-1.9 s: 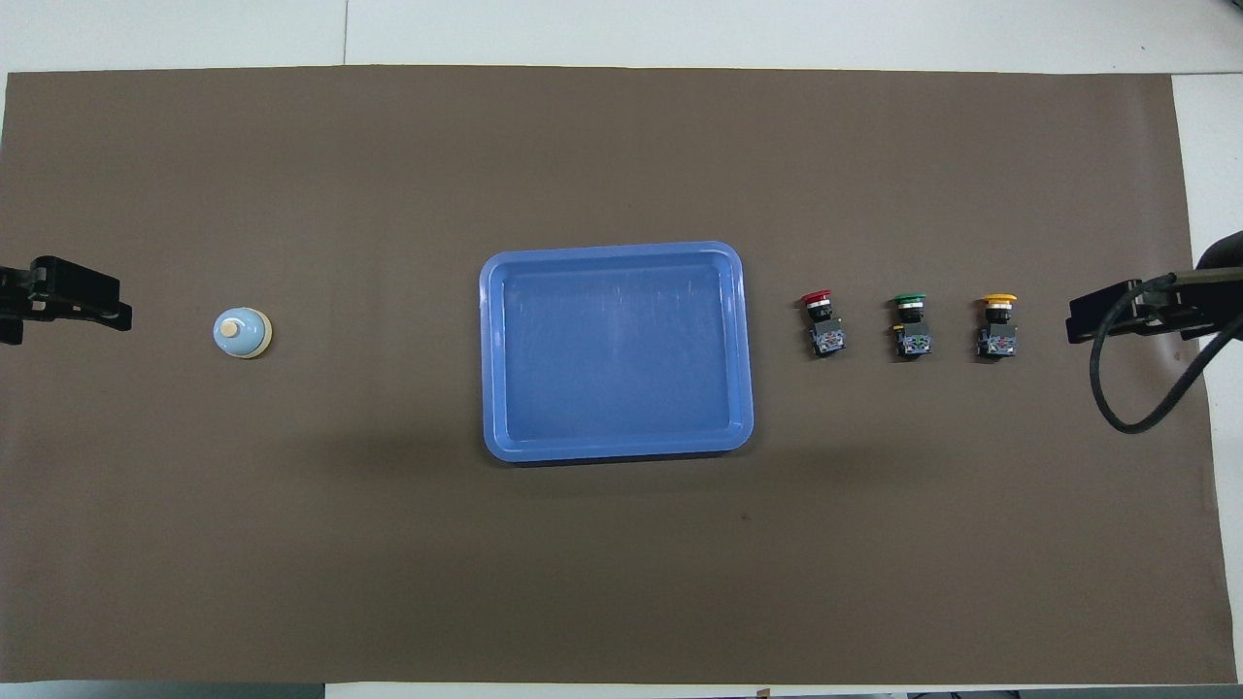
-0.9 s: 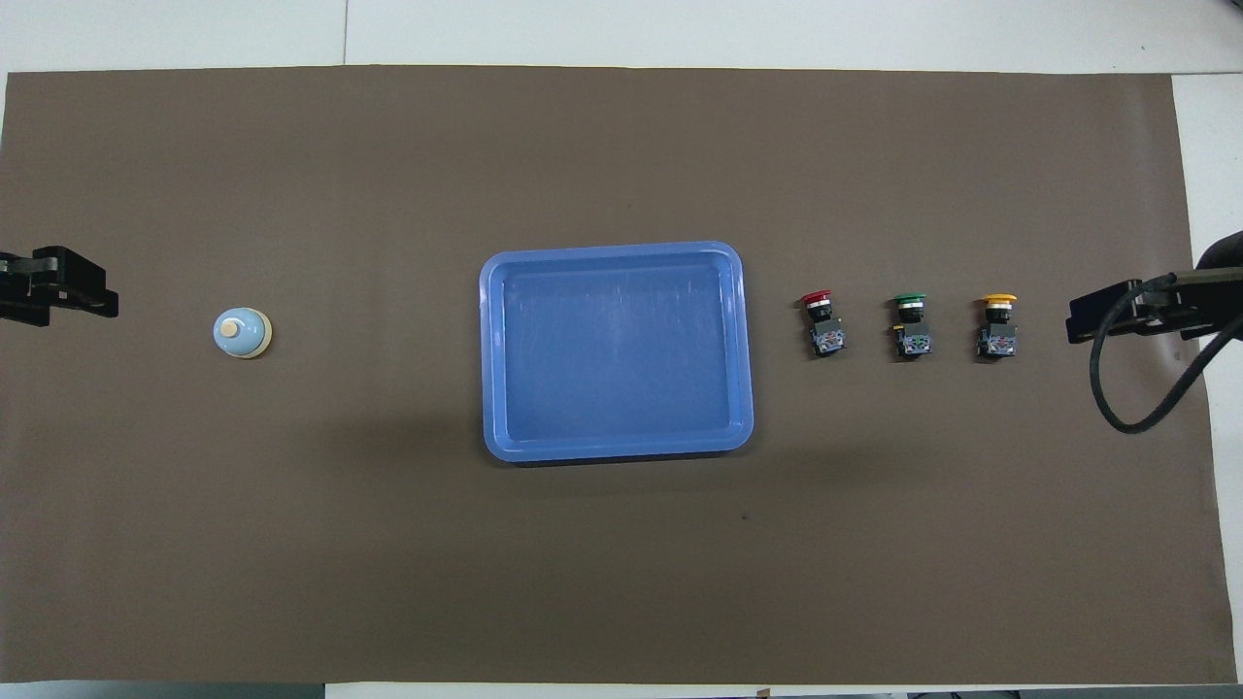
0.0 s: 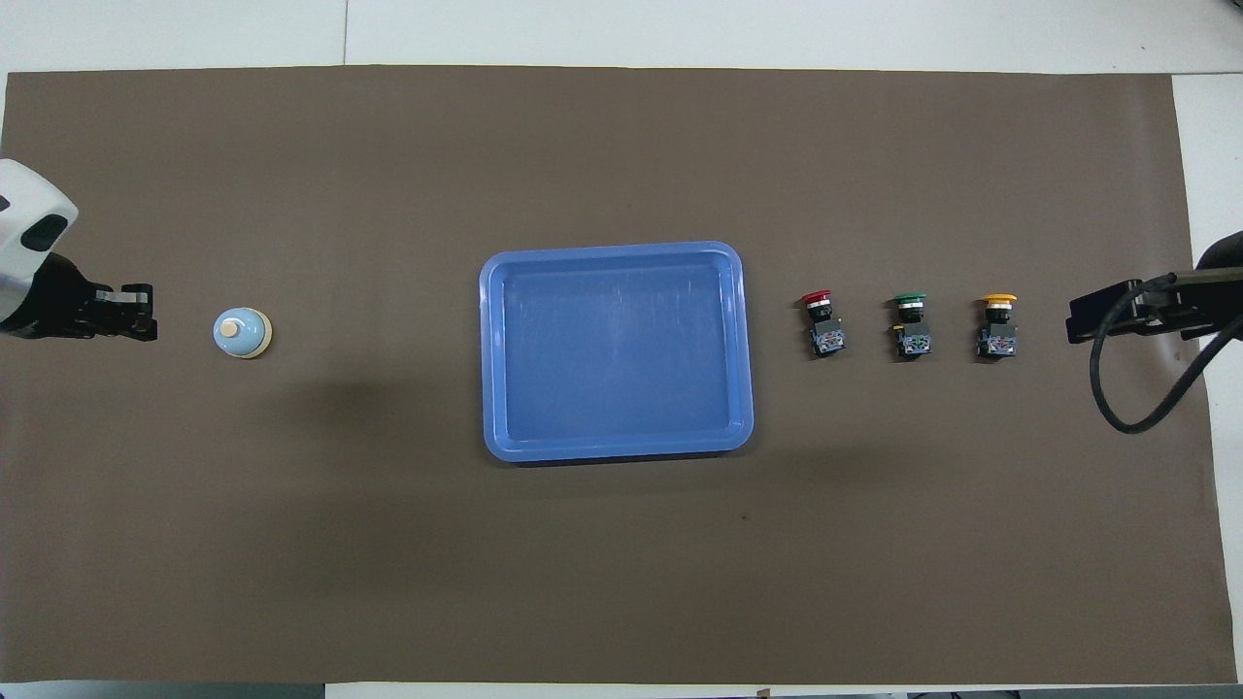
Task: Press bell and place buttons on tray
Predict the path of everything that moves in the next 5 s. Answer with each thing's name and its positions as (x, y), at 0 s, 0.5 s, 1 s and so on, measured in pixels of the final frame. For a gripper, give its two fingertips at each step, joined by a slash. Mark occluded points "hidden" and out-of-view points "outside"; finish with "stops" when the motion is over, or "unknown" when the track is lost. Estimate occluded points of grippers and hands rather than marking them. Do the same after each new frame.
robot's left gripper: (140, 329)/(140, 329) (194, 327)/(193, 327) (213, 323)/(212, 323) (221, 324)/(220, 324) (180, 309)/(175, 310) (154, 306)/(79, 319) (119, 331)/(24, 347) (102, 355)/(3, 370) (123, 354)/(23, 366) stops
robot's right gripper: (1186, 325)/(1079, 329) (1186, 325)/(1079, 329) (1186, 325)/(1079, 329) (1186, 325)/(1079, 329) (1186, 325)/(1079, 329) (1167, 317)/(1065, 323) (1066, 292)/(987, 295) (1040, 315)/(969, 314) (1032, 337)/(965, 336) (1014, 344)/(985, 345) (934, 305)/(903, 310)

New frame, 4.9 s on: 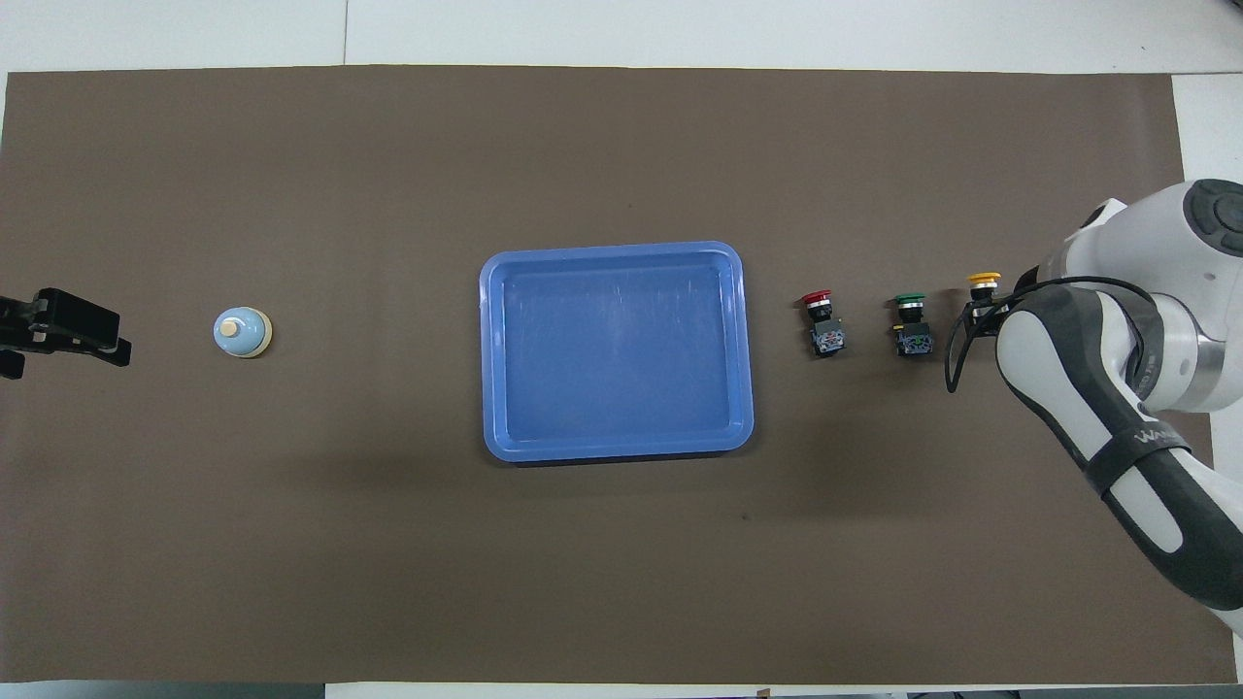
yellow push button: (985, 305) hidden hidden hidden hidden (693, 377) (693, 377) (693, 377) (693, 377) (693, 377) hidden
robot's right gripper: (982, 312)/(951, 316) (751, 360)/(718, 363) (717, 395)/(686, 396) (708, 396)/(678, 397) (717, 394)/(671, 396) (841, 324)/(768, 332) (910, 320)/(841, 326) (950, 324)/(881, 324) (939, 331)/(890, 330) (923, 325)/(894, 325) (781, 312)/(748, 316)

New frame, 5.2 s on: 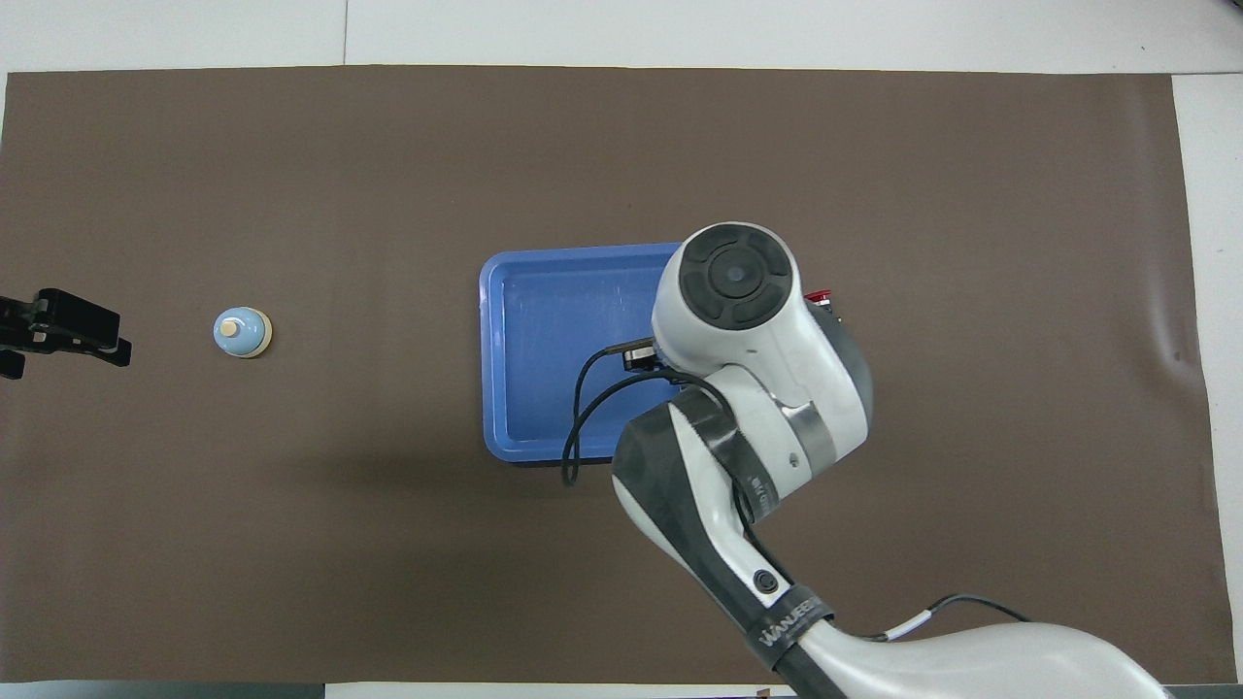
red push button: (823, 324) (823, 324) (823, 324) (823, 324) hidden hidden (823, 324) (823, 322) (759, 300) hidden hidden
robot's right gripper: (702, 353)/(669, 359) (650, 381)/(620, 384) (647, 391)/(617, 395) (652, 394)/(614, 398) (728, 344)/(654, 351) (852, 308)/(783, 319) (868, 319)/(804, 326) (842, 331)/(812, 334) (798, 308)/(768, 312) (622, 355)/(590, 358) (579, 376)/(549, 377)

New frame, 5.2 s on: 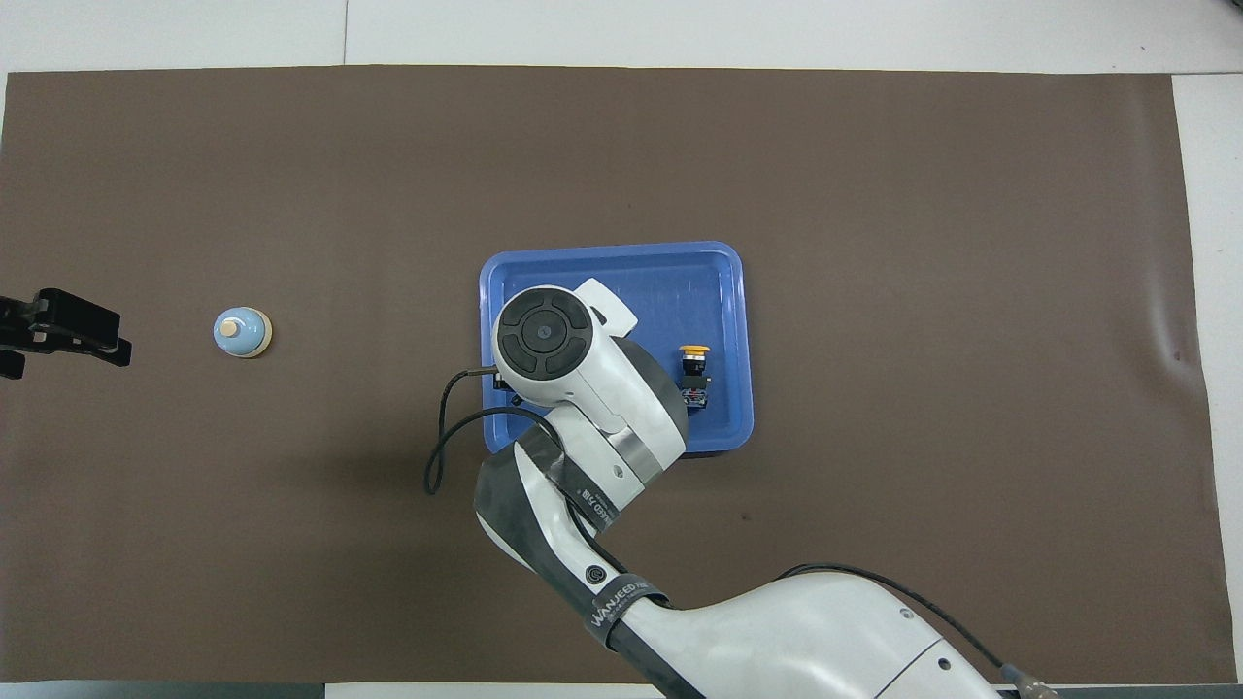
robot's right gripper: (575, 383)/(544, 384) (573, 389)/(543, 389) (590, 386)/(522, 385) (674, 331)/(593, 324) (912, 269)/(817, 281) (1054, 275)/(950, 291) (1085, 294)/(982, 304) (1121, 299)/(1016, 304) (1132, 332)/(1027, 336) (1131, 347)/(1026, 352) (1139, 346)/(1034, 349)

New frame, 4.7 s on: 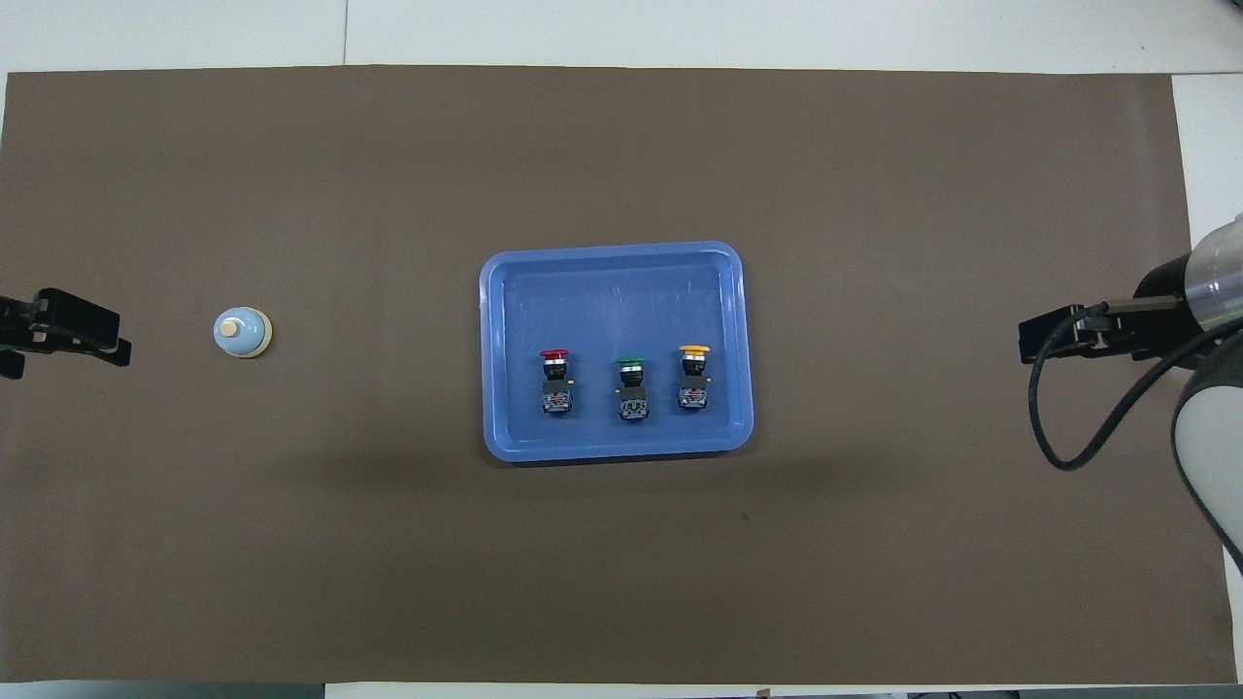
robot's left gripper: (114, 354)/(14, 367) (114, 354)/(14, 367) (114, 354)/(14, 367) (114, 354)/(14, 367) (114, 354)/(14, 367) (114, 354)/(14, 367) (114, 354)/(14, 367) (114, 354)/(14, 368) (93, 346)/(61, 353) (158, 347)/(157, 347) (201, 330)/(200, 330)

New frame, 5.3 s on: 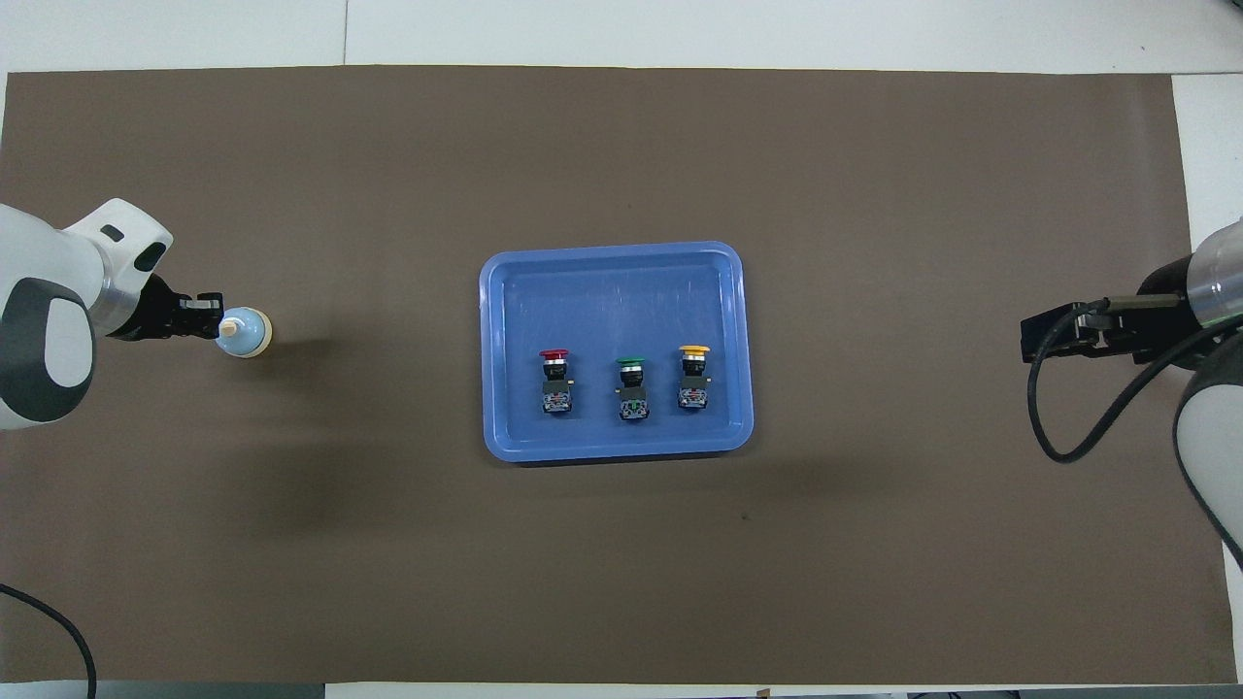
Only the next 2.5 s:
robot's left gripper: (208, 327)/(208, 328) (227, 325)/(226, 325) (168, 295)/(163, 296) (140, 326)/(58, 341) (128, 347)/(32, 363) (128, 348)/(32, 365)

